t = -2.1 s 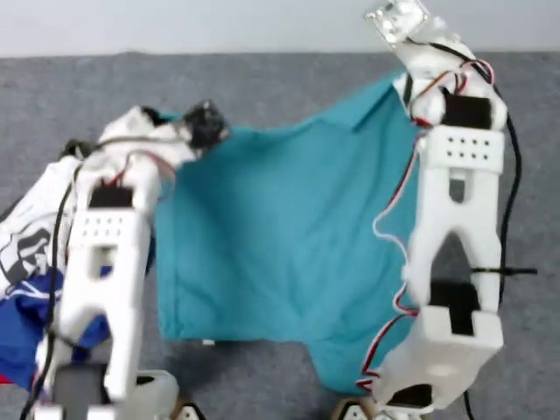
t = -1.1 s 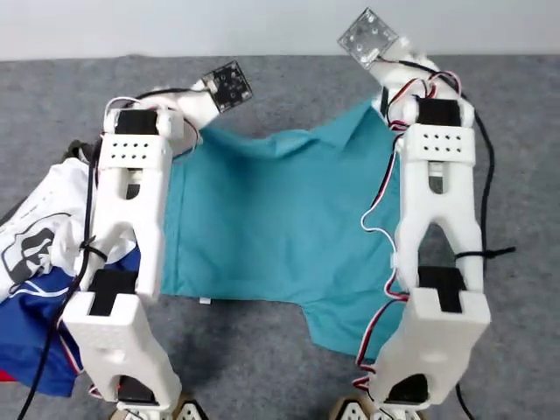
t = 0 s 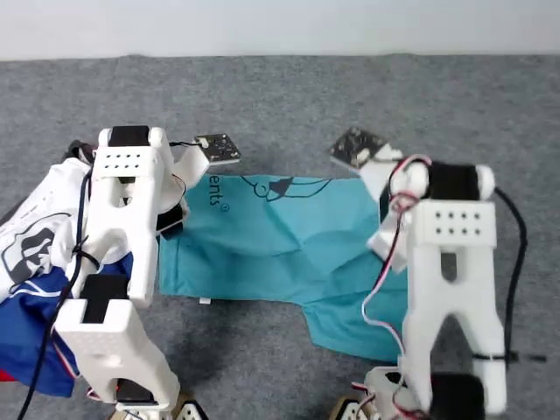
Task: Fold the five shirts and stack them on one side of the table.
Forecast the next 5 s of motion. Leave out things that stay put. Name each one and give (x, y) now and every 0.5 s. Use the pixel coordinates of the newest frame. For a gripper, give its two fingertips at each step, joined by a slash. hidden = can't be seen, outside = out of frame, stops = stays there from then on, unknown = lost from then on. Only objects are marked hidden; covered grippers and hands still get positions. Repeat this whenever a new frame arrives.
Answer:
left gripper: (171, 235)/(175, 237) (168, 248)/(173, 249) (169, 267)/(173, 268) (167, 265)/(172, 266) (166, 258)/(176, 260) (164, 246)/(181, 249) (235, 256)/(249, 266) (321, 311)/(327, 331) (344, 331)/(346, 346) (354, 334)/(355, 342) (373, 309)/(375, 314)
right gripper: (378, 250)/(374, 253) (381, 293)/(377, 295) (395, 309)/(391, 312) (388, 318)/(384, 321) (392, 309)/(384, 315) (404, 288)/(391, 299) (432, 283)/(417, 294) (476, 302)/(460, 309) (485, 305)/(469, 312) stops

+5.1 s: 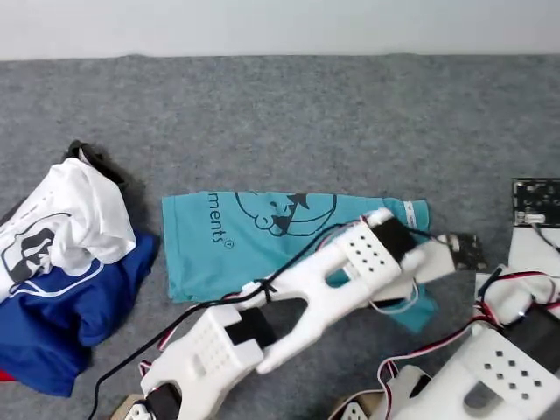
left gripper: (377, 304)/(379, 309) (362, 283)/(364, 288) (351, 259)/(353, 263) (333, 248)/(336, 251) (325, 241)/(333, 248) (302, 229)/(315, 239) (250, 231)/(266, 241) (192, 238)/(210, 247) (179, 254)/(198, 264) (111, 266)/(132, 271) (110, 266)/(131, 272)
right gripper: (485, 305)/(469, 312) (485, 305)/(469, 312) (485, 305)/(469, 312) (485, 305)/(469, 312) (485, 305)/(469, 312) (460, 307)/(449, 312) (420, 285)/(412, 289) (377, 258)/(372, 261) (357, 226)/(352, 228) (341, 256)/(337, 259) (329, 265)/(325, 268)

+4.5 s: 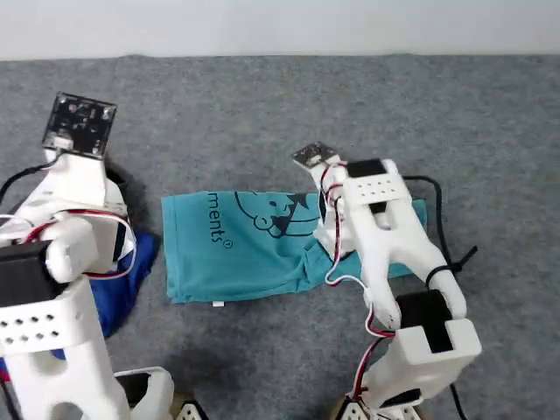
teal printed T-shirt: (292, 242) (293, 243) (293, 244) (293, 244) (293, 244) (293, 244) (293, 244) (296, 243) (300, 241) (311, 240) (331, 237)
left gripper: (111, 266)/(132, 271) (110, 266)/(131, 272) (109, 267)/(130, 272) (109, 267)/(130, 272) (110, 260)/(132, 263) (149, 241)/(177, 247) (160, 239)/(192, 246) (174, 235)/(198, 241) (192, 230)/(203, 234) (228, 228)/(232, 230) (292, 230)/(296, 233)
right gripper: (341, 256)/(337, 259) (329, 265)/(325, 268) (317, 274)/(313, 277) (307, 259)/(303, 262) (308, 247)/(304, 249) (368, 225)/(363, 227) (409, 248)/(404, 249) (444, 263)/(438, 263) (479, 273)/(473, 273) (503, 285)/(498, 284) (512, 300)/(508, 298)

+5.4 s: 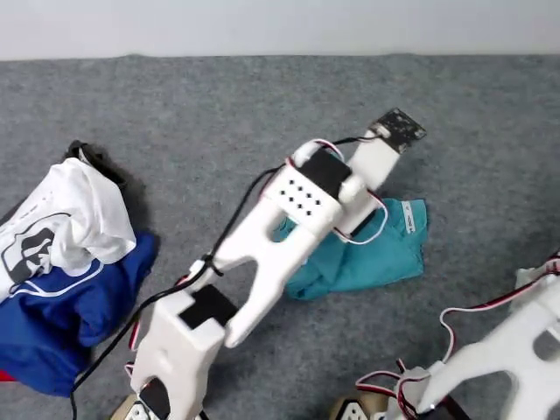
teal printed T-shirt: (347, 234) (350, 238) (353, 241) (355, 242) (355, 242) (357, 243) (359, 244) (360, 244) (367, 253) stops
left gripper: (343, 232)/(347, 235) (336, 216)/(346, 223) (330, 201)/(345, 210) (287, 192)/(307, 202) (201, 198)/(223, 206) (162, 202)/(185, 209) (157, 202)/(180, 208) (157, 202)/(180, 208) (159, 208)/(182, 213) stops
right gripper: (520, 312)/(515, 309) (502, 301)/(498, 299) (485, 291)/(480, 289) (430, 265)/(425, 265) (350, 242)/(345, 244) (372, 255)/(366, 256) (401, 265)/(396, 264) (401, 262)/(396, 262) (414, 263)/(409, 262) (405, 217)/(400, 218) (403, 202)/(396, 202)

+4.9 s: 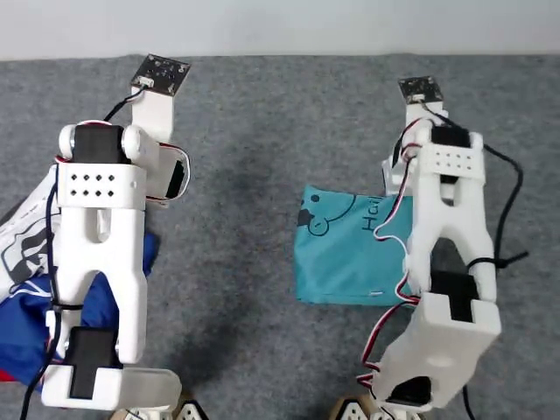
teal printed T-shirt: (366, 249) (366, 249) (366, 249) (365, 247) (364, 239) (365, 240) (364, 240) (365, 236) (366, 230) (368, 224) (368, 221)
right gripper: (402, 199)/(396, 199) (410, 211)/(396, 211) (417, 207)/(397, 206) (416, 213)/(398, 212) (412, 196)/(403, 195) (422, 203)/(399, 202) (426, 224)/(391, 223) (420, 225)/(387, 224) (411, 206)/(389, 206) (402, 187)/(390, 188) (405, 185)/(377, 186)

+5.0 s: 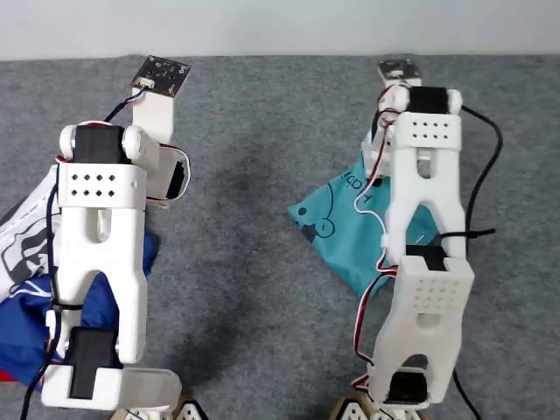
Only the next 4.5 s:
teal printed T-shirt: (368, 221) (368, 221) (367, 221) (370, 219) (367, 222) (385, 230) (447, 240) (520, 249) (516, 253) (516, 255)
right gripper: (405, 185)/(377, 186) (421, 212)/(372, 210) (414, 231)/(365, 228) (406, 226)/(369, 224) (399, 230)/(369, 228) (421, 234)/(393, 229) (484, 245)/(462, 234) (557, 259)/(540, 241) (558, 269)/(557, 241) (500, 255)/(470, 246)

